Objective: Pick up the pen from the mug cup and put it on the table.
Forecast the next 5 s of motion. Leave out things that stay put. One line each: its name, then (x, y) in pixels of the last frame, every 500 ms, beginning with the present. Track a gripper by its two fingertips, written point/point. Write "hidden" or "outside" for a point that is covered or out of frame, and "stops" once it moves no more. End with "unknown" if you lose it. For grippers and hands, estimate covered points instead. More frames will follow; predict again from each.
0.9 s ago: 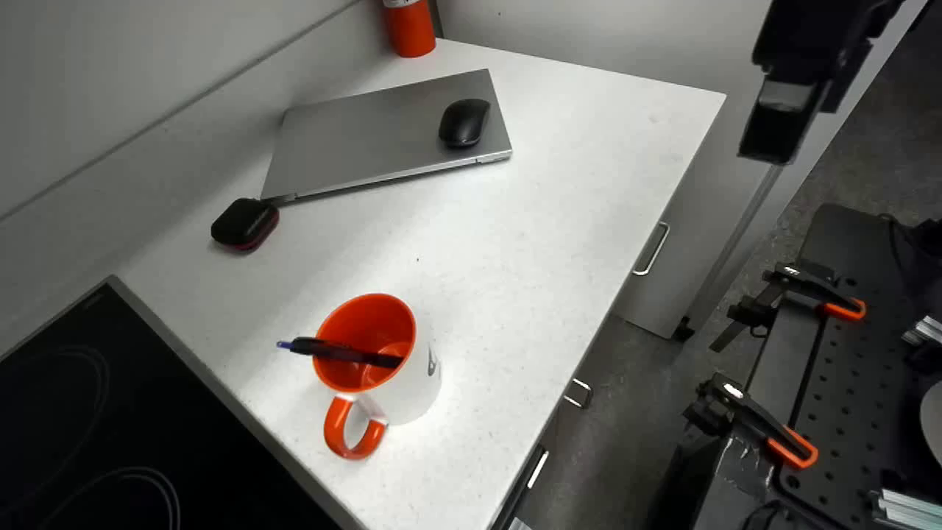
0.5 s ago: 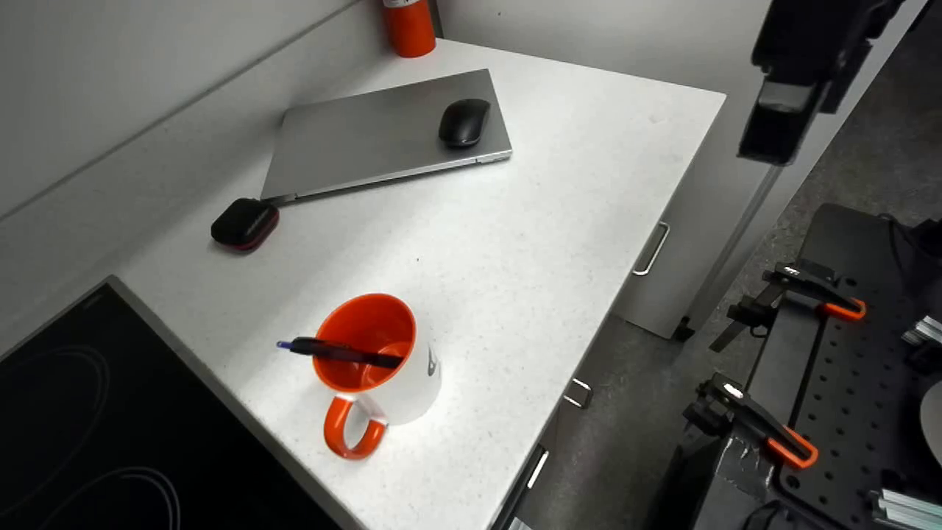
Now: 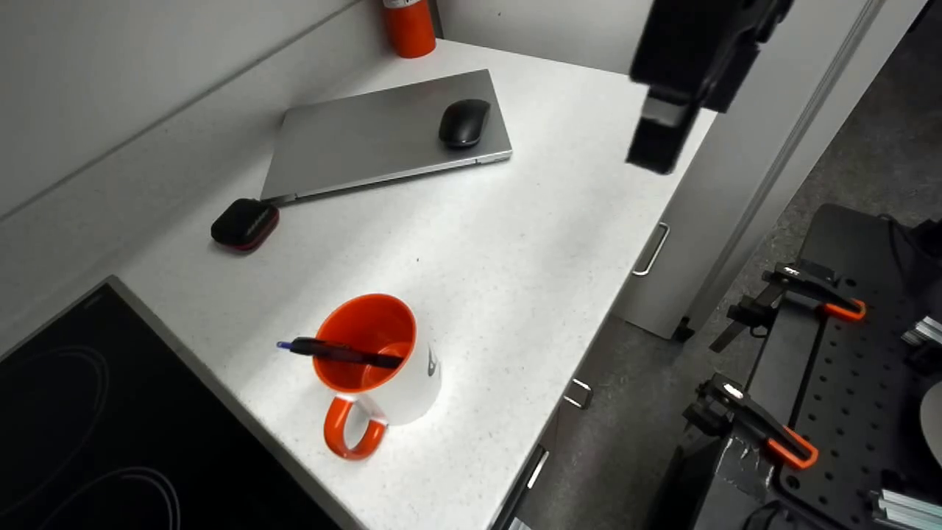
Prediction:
black pen: (350, 355) (350, 355) (350, 355) (350, 355) (350, 355) (350, 355) (350, 355) (350, 355) (349, 358) (335, 375) (305, 318)
white and orange mug: (375, 368) (375, 368) (375, 368) (375, 368) (375, 368) (375, 368) (375, 368) (375, 368) (372, 374) (352, 412) (352, 412)
black robot gripper: (649, 168)/(711, 109) (551, 209)/(621, 137) (453, 250)/(532, 165) (348, 291)/(433, 203) (261, 330)/(347, 242) (234, 366)/(316, 266) (246, 381)/(313, 277) (268, 391)/(313, 286) (286, 375)/(302, 326) (287, 357)/(292, 343) (240, 283)/(249, 269)

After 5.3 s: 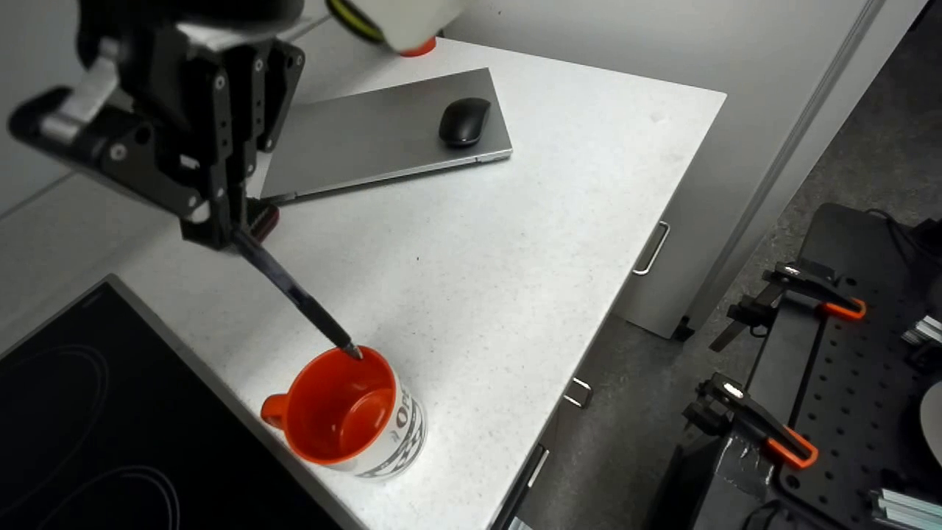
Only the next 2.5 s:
black pen: (289, 287) (361, 281) (433, 275) (436, 295) (403, 340) (402, 340)
black robot gripper: (215, 243)/(227, 230) (304, 243)/(315, 232) (393, 243)/(403, 234) (393, 264)/(405, 253) (363, 263)/(411, 228) (341, 262)/(412, 215)

